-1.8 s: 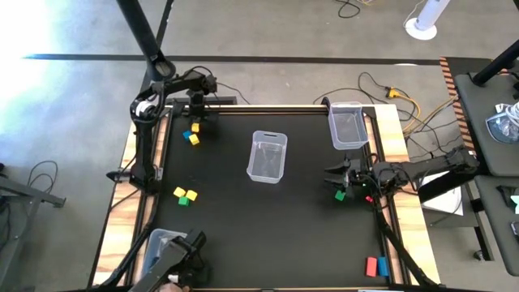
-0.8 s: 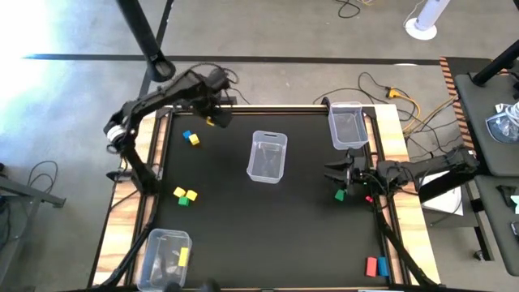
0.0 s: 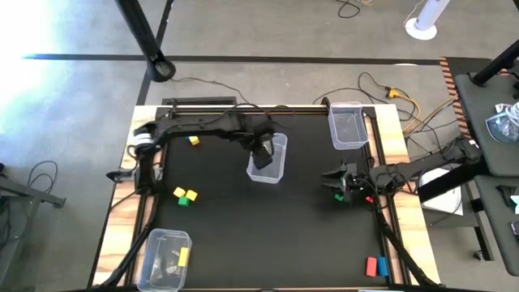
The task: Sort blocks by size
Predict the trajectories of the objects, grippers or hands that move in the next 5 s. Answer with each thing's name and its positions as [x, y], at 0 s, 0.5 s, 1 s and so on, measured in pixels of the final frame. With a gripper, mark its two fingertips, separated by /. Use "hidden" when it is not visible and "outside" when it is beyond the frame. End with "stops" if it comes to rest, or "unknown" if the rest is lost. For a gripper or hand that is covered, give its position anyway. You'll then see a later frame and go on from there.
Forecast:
left gripper: [259, 161]/[267, 157] [263, 165]/[271, 161] [262, 165]/[270, 160] [261, 166]/[271, 160] [259, 166]/[273, 158] [255, 167]/[272, 158] [239, 165]/[257, 159] [208, 146]/[227, 142] [195, 133]/[214, 135] [192, 135]/[208, 140] [191, 135]/[206, 142]

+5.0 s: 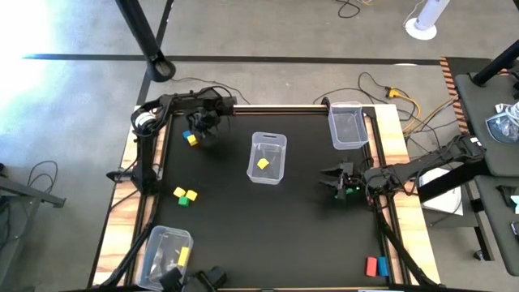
yellow cube: [192, 140] [192, 140] [192, 140] [192, 140] [198, 141] [204, 143] stops
left gripper: [191, 135]/[206, 142] [191, 136]/[206, 144] [197, 140]/[214, 146] [189, 133]/[203, 144] [191, 133]/[206, 141] [193, 134]/[210, 139] [191, 131]/[210, 134] [184, 130]/[204, 134] [183, 131]/[201, 135] stops

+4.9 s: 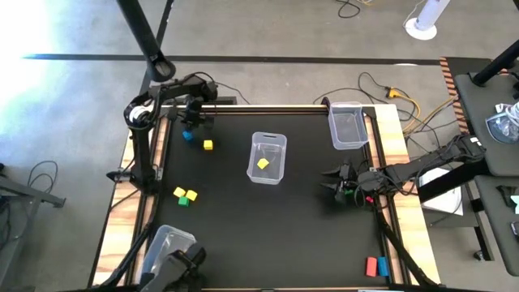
yellow cube: [208, 144] [208, 144] [208, 144] [208, 144] [208, 144] [208, 144] [208, 144] [209, 144] [210, 145] [207, 151] [204, 156]
left gripper: [180, 130]/[200, 132] [185, 132]/[198, 133] [185, 133]/[198, 134] [184, 134]/[199, 135] [187, 136]/[197, 137] [194, 133]/[212, 135] [199, 141]/[219, 143] [200, 143]/[218, 144] [205, 143]/[216, 145] [202, 148]/[213, 151] [199, 154]/[210, 156]

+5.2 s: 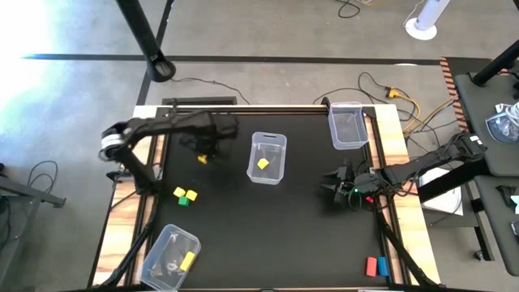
yellow cube: [203, 158] [237, 195] [259, 205] [260, 212] [262, 219] [262, 218] [272, 195] [285, 162] hidden hidden hidden
left gripper: [198, 156]/[208, 158] [236, 199]/[240, 192] [260, 210]/[261, 204] [261, 217]/[262, 211] [260, 224]/[263, 217] [260, 226]/[263, 214] [249, 224]/[254, 207] [238, 214]/[239, 197] [245, 205]/[240, 187] [244, 203]/[238, 187] [238, 210]/[233, 193]
right gripper: [320, 185]/[323, 175] [320, 198]/[321, 185] [305, 211]/[309, 195] [277, 229]/[276, 214] [262, 226]/[267, 212] [261, 222]/[263, 215] [271, 199]/[273, 192] [299, 154]/[303, 148] [334, 122]/[341, 118] [342, 120]/[350, 118] [342, 124]/[350, 121]

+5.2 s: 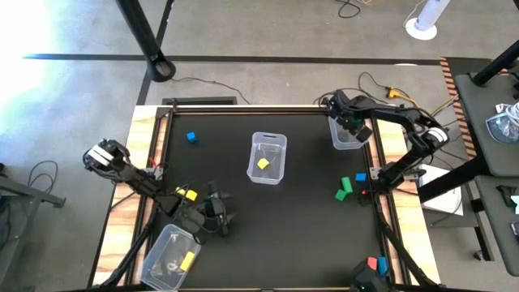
left gripper: [236, 214]/[231, 196] [235, 215]/[233, 197] [235, 215]/[234, 197] [235, 211]/[231, 193] [234, 196]/[225, 181] [214, 212]/[211, 196] [196, 218]/[200, 202] [186, 210]/[194, 197] [182, 206]/[189, 196] [189, 208]/[194, 200] [216, 215]/[220, 207]
right gripper: [341, 127]/[349, 122] [339, 129]/[352, 122] [338, 121]/[353, 114] [320, 138]/[331, 126] [298, 175]/[303, 159] [302, 195]/[305, 178] [304, 208]/[304, 189] [303, 208]/[303, 188] [304, 208]/[304, 189] [303, 207]/[304, 188] [291, 218]/[293, 201]

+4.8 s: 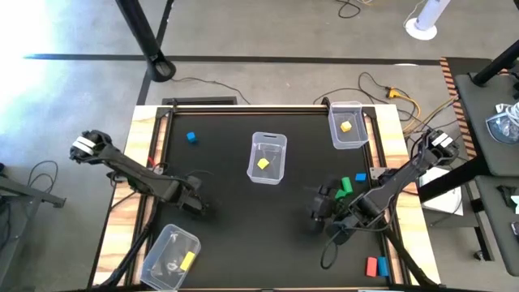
green cube: hidden [248, 215] [264, 224] [266, 225] [266, 227] [262, 233] [284, 142] hidden [347, 127] [345, 129] [343, 131]
left gripper: [195, 212]/[200, 204] [247, 219]/[250, 213] [262, 228]/[265, 220] [264, 231]/[266, 221] [261, 237]/[264, 221] [247, 248]/[254, 229] [231, 242]/[231, 220] [233, 244]/[233, 222] stops
right gripper: [302, 207]/[304, 187] [275, 234]/[277, 221] [267, 235]/[272, 223] [265, 232]/[271, 223] [264, 230]/[268, 225] [261, 235]/[264, 230] [282, 146]/[288, 140] [339, 114]/[347, 112] [342, 127]/[352, 126] [339, 126]/[353, 126] [337, 126]/[354, 126]

